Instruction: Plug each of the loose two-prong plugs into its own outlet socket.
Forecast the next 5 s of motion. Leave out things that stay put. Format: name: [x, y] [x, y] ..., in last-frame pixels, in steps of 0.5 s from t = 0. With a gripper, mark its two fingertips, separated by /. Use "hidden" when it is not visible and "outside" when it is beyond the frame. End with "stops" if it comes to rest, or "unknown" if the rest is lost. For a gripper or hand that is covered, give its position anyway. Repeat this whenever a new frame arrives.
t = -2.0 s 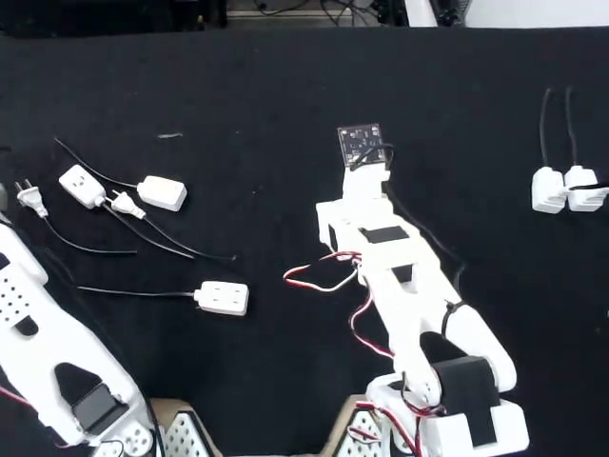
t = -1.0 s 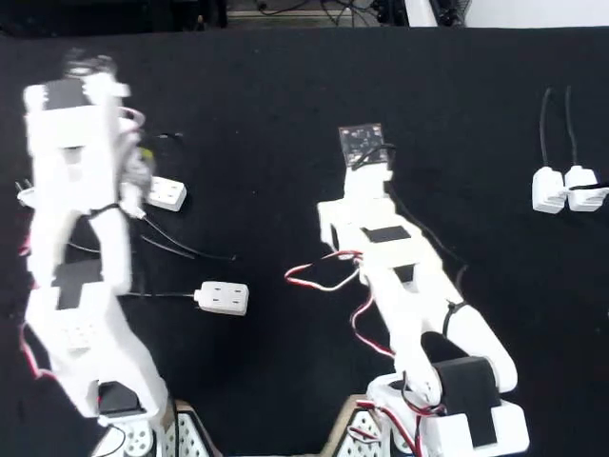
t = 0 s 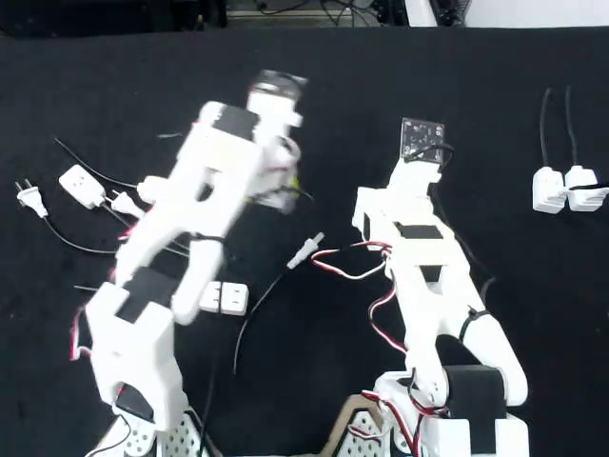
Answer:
white two-prong plug with black cord: [284, 279] [283, 280] [274, 301] [273, 305] [272, 307] [272, 307] [272, 307] [272, 307] [272, 307] [274, 305] [285, 296]
left gripper: [249, 200]/[288, 210] [158, 228]/[197, 228] [157, 249]/[192, 246] [157, 256]/[193, 249] [155, 259]/[190, 250] [152, 261]/[184, 250] stops
right gripper: [390, 224]/[411, 223] [323, 251]/[344, 244] [309, 269]/[330, 260] [294, 286]/[313, 274] [293, 293]/[311, 280] [300, 294]/[319, 281] [306, 296]/[325, 283] [302, 304]/[321, 290] [289, 312]/[307, 297] [287, 314]/[304, 298] [304, 310]/[322, 296]

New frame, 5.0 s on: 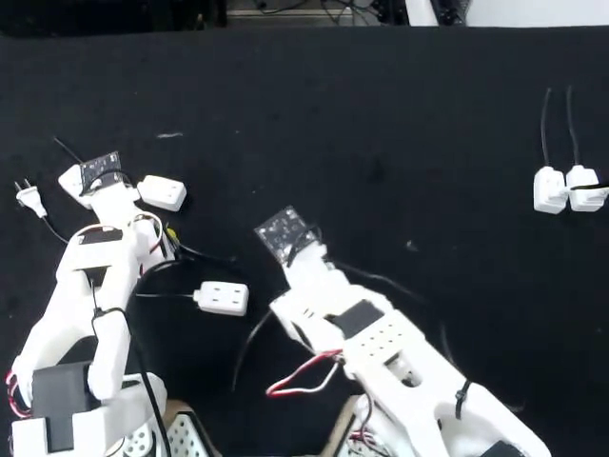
white two-prong plug with black cord: [285, 296] [286, 296] [286, 296] [286, 296] [286, 296] [286, 296] [286, 296] [286, 297] [288, 293] [294, 285] [294, 285]
right gripper: [304, 310]/[322, 296] [286, 313]/[304, 298] [287, 320]/[304, 305] [315, 300]/[335, 288] [318, 286]/[339, 276] [310, 291]/[331, 281] [302, 295]/[324, 286] [302, 296]/[324, 287] [300, 291]/[321, 280] [303, 293]/[322, 279] [298, 313]/[315, 297]

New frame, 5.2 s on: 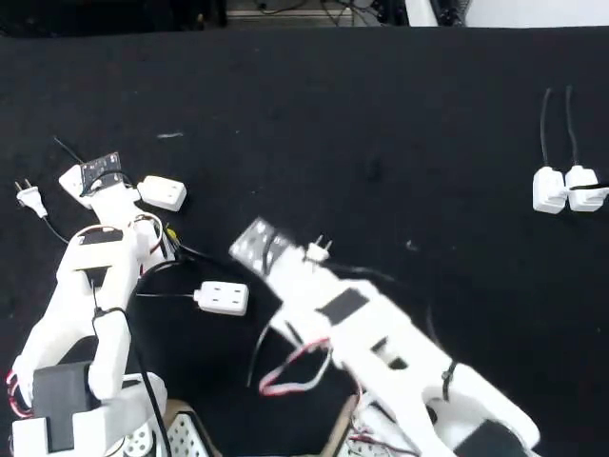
white two-prong plug with black cord: [294, 285] [295, 282] [302, 264] [307, 253] [307, 253] [307, 253] [318, 255] [341, 259] stops
right gripper: [296, 321]/[312, 305] [304, 302]/[322, 288] [327, 264]/[347, 253] [324, 263]/[344, 253] [298, 292]/[316, 277] [284, 313]/[300, 296] [308, 311]/[323, 293] [355, 290]/[371, 273] [355, 273]/[376, 259] [329, 259]/[352, 248] [328, 253]/[352, 242]

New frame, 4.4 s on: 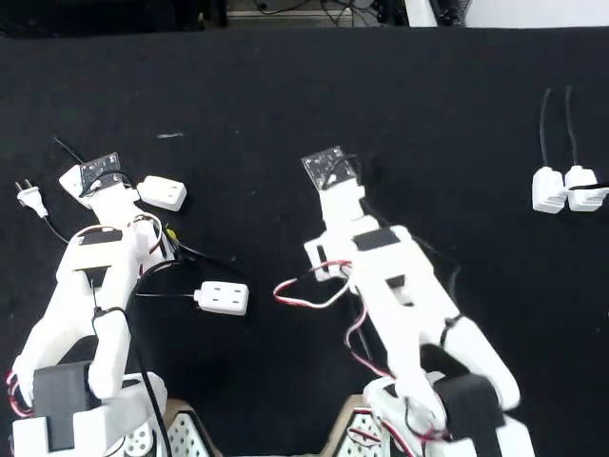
white two-prong plug with black cord: [341, 259] [341, 259] [341, 259] [341, 259] [341, 259] [358, 234] [365, 265] [367, 291] [362, 286] [357, 282] [355, 279]
right gripper: [329, 260]/[352, 249] [328, 254]/[352, 243] [328, 248]/[351, 238] [327, 243]/[350, 233] [327, 240]/[349, 230] [346, 221]/[361, 211] [352, 264]/[360, 252] [352, 299]/[356, 284] [351, 296]/[356, 278] [347, 292]/[353, 273] [339, 286]/[346, 269]

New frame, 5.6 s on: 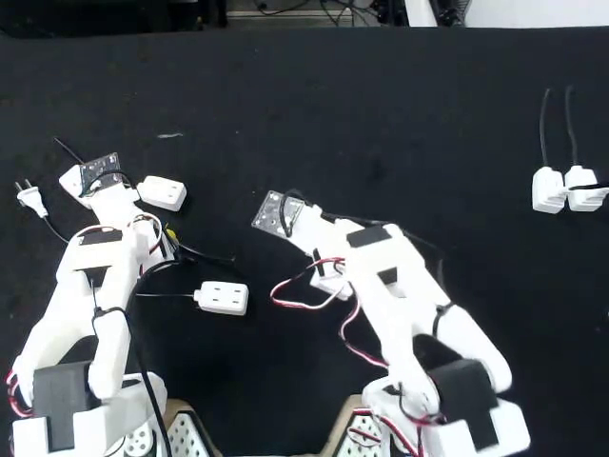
white two-prong plug with black cord: [352, 275] [353, 272] [362, 292] [351, 320] [332, 310] [323, 294] [350, 291] [347, 298] [345, 296] [345, 290] [345, 285]
right gripper: [330, 279]/[338, 264] [333, 273]/[339, 260] [341, 292]/[347, 279] [329, 320]/[336, 307] [312, 313]/[318, 300] [303, 294]/[310, 281] [331, 289]/[338, 276] [329, 296]/[337, 284] [327, 295]/[334, 283] [327, 290]/[333, 277] [326, 287]/[332, 274]

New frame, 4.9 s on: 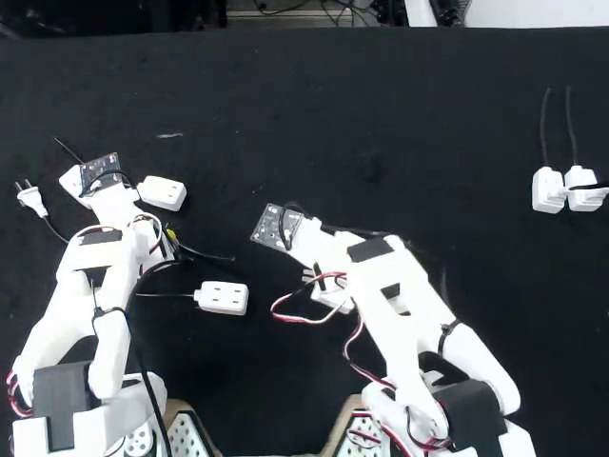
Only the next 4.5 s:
white two-prong plug with black cord: [345, 285] [345, 285] [344, 286] [334, 286] [318, 284] [302, 282] [294, 276] [288, 268] [274, 276] [263, 288]
left gripper: [149, 263]/[180, 249] [149, 263]/[180, 249] [149, 263]/[180, 249] [150, 264]/[180, 252] [150, 267]/[181, 256] [150, 269]/[182, 260] [142, 256]/[179, 249] [132, 240]/[174, 234] [160, 230]/[202, 228] [191, 227]/[231, 229]
right gripper: [326, 287]/[332, 273] [326, 288]/[331, 275] [325, 290]/[330, 276] [315, 288]/[320, 275] [298, 284]/[305, 271] [282, 281]/[289, 267] [272, 272]/[281, 259] [264, 262]/[274, 250] [250, 269]/[260, 258] [239, 281]/[248, 268]

